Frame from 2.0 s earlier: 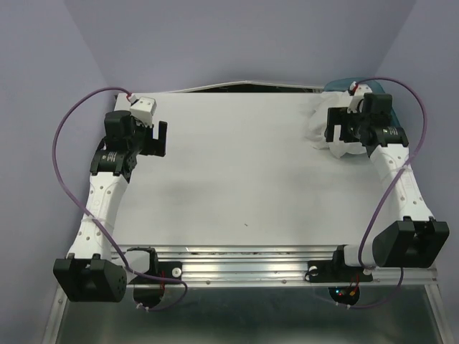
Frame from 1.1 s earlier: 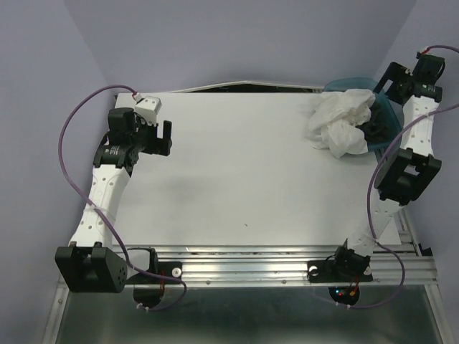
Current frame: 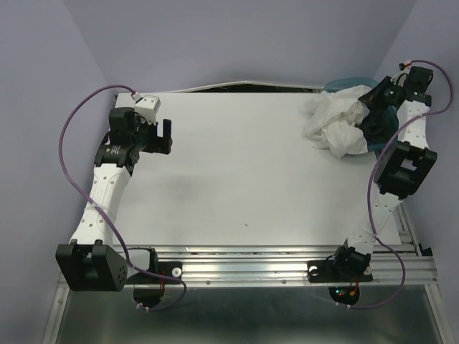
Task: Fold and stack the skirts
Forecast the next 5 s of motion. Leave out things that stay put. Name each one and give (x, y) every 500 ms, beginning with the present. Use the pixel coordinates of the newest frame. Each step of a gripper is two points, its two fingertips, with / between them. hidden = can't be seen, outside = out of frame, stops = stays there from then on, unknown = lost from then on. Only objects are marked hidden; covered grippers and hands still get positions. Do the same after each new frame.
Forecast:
white ruffled skirt: (337, 120) (344, 110) (284, 157) (273, 168) stops
robot's left gripper: (148, 136)/(172, 141) (147, 136)/(171, 140) (143, 132)/(166, 138) (161, 151)/(180, 162) (170, 149)/(188, 160) (170, 149)/(188, 160) (170, 150)/(188, 161) (170, 151)/(188, 161) (157, 148)/(175, 153) (190, 150)/(205, 162) (248, 158)/(257, 177)
robot's right gripper: (360, 98)/(360, 98) (370, 65)/(370, 65) (264, 156)/(267, 154) (266, 159)/(280, 152) (289, 154)/(304, 154) (291, 164)/(292, 164) (282, 161)/(282, 161) (250, 155)/(250, 155) (212, 184)/(213, 184) (257, 150)/(267, 147) (280, 177)/(289, 179)

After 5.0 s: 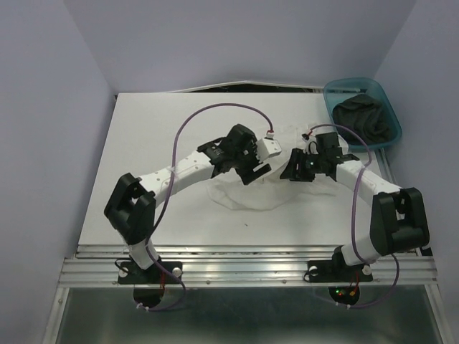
white ruffled skirt: (273, 169) (273, 169) (271, 169) (270, 168) (270, 168) (270, 168) (270, 168) (270, 168) (271, 169) (263, 175) (251, 186)
robot's left gripper: (248, 158)/(257, 177) (268, 163)/(274, 179) (268, 164)/(268, 164) (245, 114)/(245, 114) (227, 141)/(229, 142) (242, 128)/(253, 140) (256, 176)/(264, 187) (261, 175)/(268, 184) (257, 178)/(257, 178) (239, 167)/(239, 167) (210, 197)/(211, 204)
robot's right gripper: (280, 177)/(289, 179) (295, 173)/(301, 176) (295, 175)/(302, 177) (284, 176)/(291, 177) (265, 172)/(273, 171) (284, 146)/(295, 147) (290, 168)/(298, 169) (293, 175)/(301, 176) (295, 180)/(303, 180) (280, 193)/(285, 192) (275, 173)/(281, 171)

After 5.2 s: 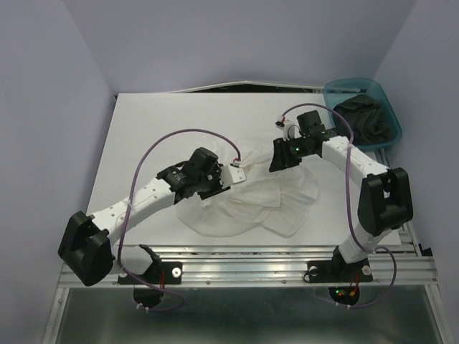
white ruffled skirt: (247, 190) (247, 190) (248, 189) (248, 188) (239, 199) (239, 199) (239, 200) (238, 197) (231, 175) (227, 175) (228, 186)
robot's left gripper: (213, 183)/(216, 192) (216, 192)/(220, 201) (212, 201)/(212, 201) (219, 158)/(219, 158) (197, 217)/(197, 217) (202, 207)/(202, 207) (202, 202)/(202, 202) (196, 197)/(196, 197) (191, 151)/(191, 151) (201, 185)/(201, 185) (204, 185)/(204, 185)
robot's right gripper: (270, 170)/(275, 169) (268, 185)/(273, 184) (276, 197)/(279, 196) (279, 193)/(279, 193) (275, 161)/(283, 157) (234, 185)/(236, 183) (224, 195)/(230, 190) (240, 175)/(240, 175) (262, 124)/(262, 124) (275, 160)/(275, 160) (254, 158)/(261, 145)

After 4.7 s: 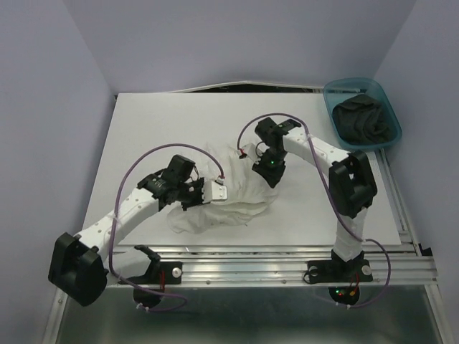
white ruffled skirt: (228, 191) (228, 181) (224, 178) (225, 177) (227, 176) (226, 175) (226, 166) (224, 167) (225, 132) (226, 152) (232, 205)
robot's left gripper: (203, 200)/(203, 200) (201, 182)/(201, 182) (205, 183)/(205, 183) (207, 184)/(207, 184) (207, 184)/(207, 184) (205, 182)/(205, 182) (193, 157)/(193, 157) (182, 144)/(182, 144) (172, 108)/(172, 108) (175, 128)/(175, 128) (176, 170)/(176, 170)
robot's right gripper: (272, 187)/(273, 184) (267, 164)/(274, 151) (270, 199)/(277, 188) (255, 206)/(261, 193) (253, 214)/(257, 201) (261, 197)/(261, 197) (268, 151)/(268, 151) (274, 124)/(274, 124) (275, 85)/(275, 85) (281, 116)/(281, 116) (296, 155)/(296, 155)

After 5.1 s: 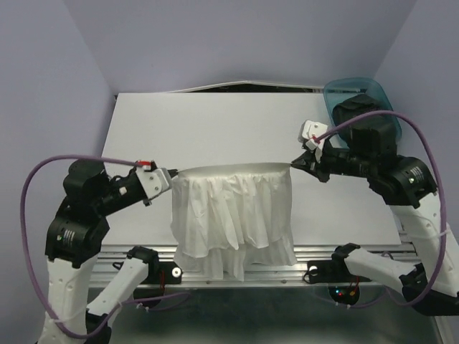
white ruffled skirt: (233, 216) (232, 208) (231, 176) (222, 68) (224, 139) (232, 139) (234, 139) (234, 139) (233, 143) (231, 154) (229, 161)
robot's left gripper: (179, 169)/(179, 169) (187, 167)/(187, 167) (191, 136)/(191, 136) (183, 87)/(183, 87) (187, 168)/(187, 168) (166, 139)/(176, 151) (187, 130)/(199, 146) (216, 157)/(222, 162) (209, 176)/(213, 178) (208, 184)/(215, 193) (181, 144)/(191, 152)
robot's right gripper: (293, 159)/(293, 159) (273, 164)/(273, 164) (268, 127)/(268, 127) (270, 87)/(270, 87) (264, 167)/(264, 167) (269, 166)/(274, 149) (263, 136)/(278, 115) (264, 159)/(275, 154) (268, 165)/(277, 160) (279, 168)/(288, 161) (257, 157)/(268, 152)

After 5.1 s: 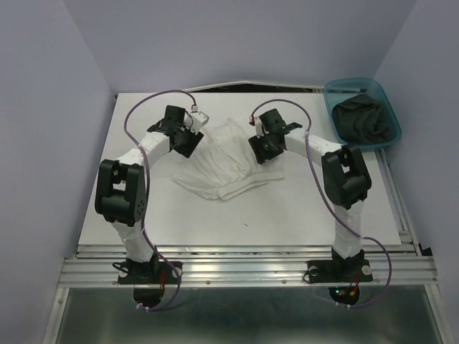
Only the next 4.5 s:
white ruffled skirt: (229, 161) (229, 160) (229, 158) (226, 158) (226, 162) (227, 169) (228, 168) (229, 168) (226, 168) (214, 178)
robot's left gripper: (182, 145)/(192, 152) (182, 168)/(188, 175) (198, 176)/(203, 184) (191, 144)/(198, 148) (186, 179)/(190, 182) (175, 160)/(185, 180) (184, 182)/(186, 203) (185, 187)/(185, 195) (182, 178)/(182, 178) (171, 175)/(171, 175)
robot's right gripper: (258, 162)/(269, 156) (259, 157)/(270, 150) (255, 145)/(266, 136) (225, 180)/(233, 172) (242, 194)/(249, 186) (252, 201)/(259, 180) (259, 211)/(260, 193) (258, 205)/(258, 199) (250, 201)/(250, 201) (240, 207)/(240, 207)

